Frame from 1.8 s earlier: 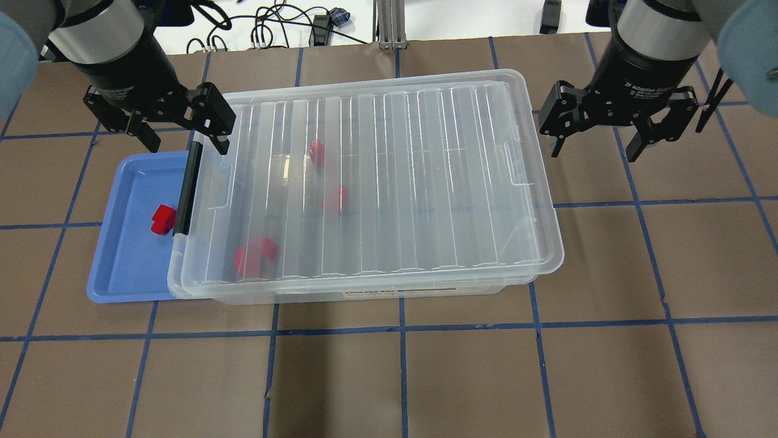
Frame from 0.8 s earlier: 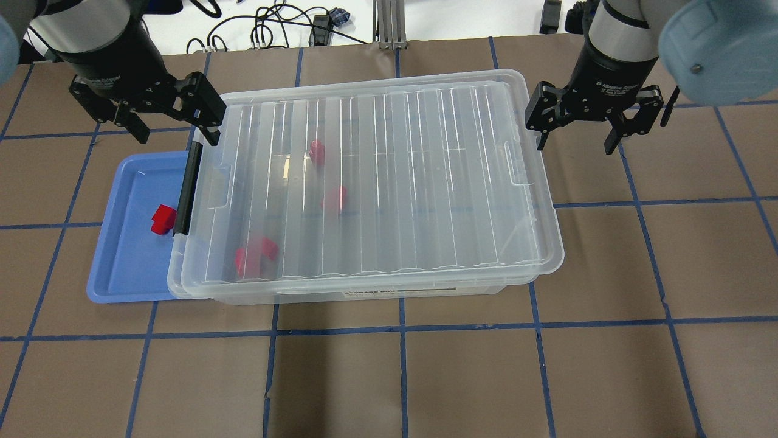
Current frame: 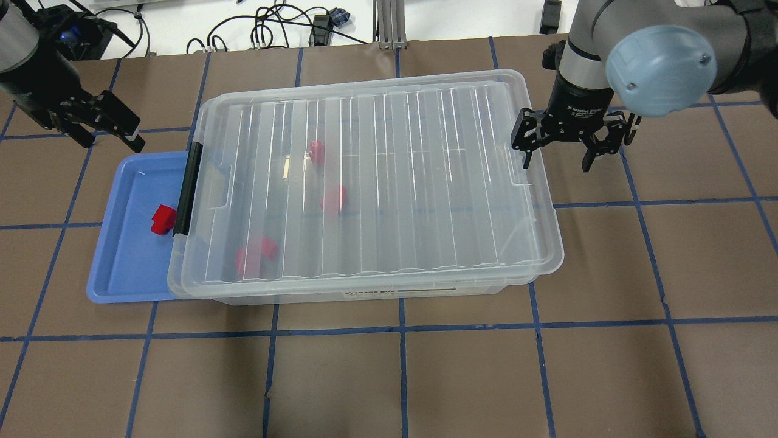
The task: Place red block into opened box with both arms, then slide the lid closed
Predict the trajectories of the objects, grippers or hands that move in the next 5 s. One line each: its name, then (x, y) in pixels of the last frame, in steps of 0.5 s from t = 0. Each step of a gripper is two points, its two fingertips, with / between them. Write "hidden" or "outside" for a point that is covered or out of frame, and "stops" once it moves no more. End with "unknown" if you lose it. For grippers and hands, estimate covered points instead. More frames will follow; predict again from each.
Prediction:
red block: (163, 219) (163, 219) (163, 219) (163, 219) (163, 219) (163, 219) (161, 218) (144, 193) (134, 155) (190, 130) (243, 158)
clear plastic lid: (371, 181) (376, 181) (385, 181) (423, 177) (463, 175) (482, 174) (493, 174) stops
robot's left gripper: (94, 145)/(142, 148) (96, 170)/(131, 176) (130, 189)/(159, 200) (142, 203)/(171, 215) (148, 213)/(177, 225) (153, 217)/(181, 230) (158, 220)/(180, 230) (150, 206)/(161, 211) (122, 151)/(135, 156) (190, 137)/(207, 141) (242, 164)/(258, 166)
robot's right gripper: (529, 163)/(583, 166) (529, 167)/(582, 170) (544, 166)/(597, 167) (581, 158)/(637, 157) (619, 153)/(676, 150) (638, 151)/(697, 144) (651, 152)/(711, 142) (656, 151)/(715, 141) (654, 135)/(716, 127) (659, 129)/(726, 124) (663, 136)/(730, 131)

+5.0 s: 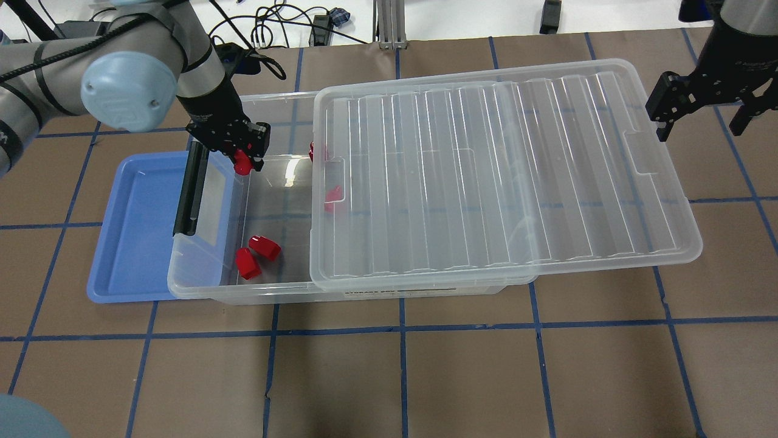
red block: (244, 159) (260, 182) (268, 202) (271, 217) (278, 219) stops
robot's left gripper: (242, 165)/(259, 167) (257, 187)/(273, 188) (267, 205)/(282, 205) (269, 221)/(284, 222) (265, 214)/(287, 214) (255, 199)/(286, 199) (227, 174)/(270, 175) (179, 142)/(238, 144) (153, 117)/(218, 118) (164, 114)/(227, 113) (155, 115)/(220, 116)
robot's right gripper: (663, 136)/(730, 131) (663, 138)/(731, 133) (663, 139)/(731, 134) (664, 139)/(731, 134) (664, 139)/(732, 133) (664, 140)/(732, 134) (666, 141)/(734, 135) (691, 141)/(758, 140) (689, 133)/(752, 130) (688, 137)/(748, 132) (681, 150)/(739, 146)

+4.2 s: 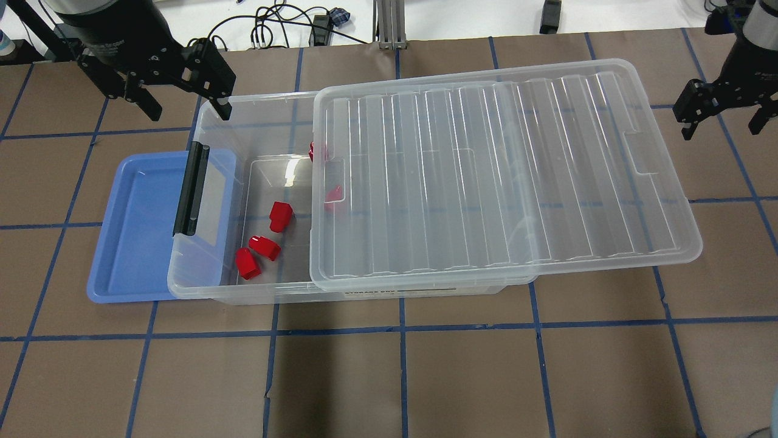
clear plastic lid: (497, 174) (497, 174) (497, 174) (490, 175) (474, 176) (450, 177) (412, 179) (381, 181) (370, 181) stops
robot's left gripper: (162, 116)/(225, 115) (157, 114)/(222, 114) (152, 114)/(218, 114) (156, 123)/(221, 123) (162, 133)/(225, 133) stops
robot's right gripper: (688, 134)/(750, 130) (686, 142)/(745, 138) (679, 151)/(737, 147) (667, 151)/(724, 149) (649, 152)/(704, 153) (625, 151)/(679, 154) (587, 151)/(640, 156) (554, 153)/(607, 158) (547, 153)/(600, 157) (544, 149)/(597, 154) (572, 111)/(631, 115)

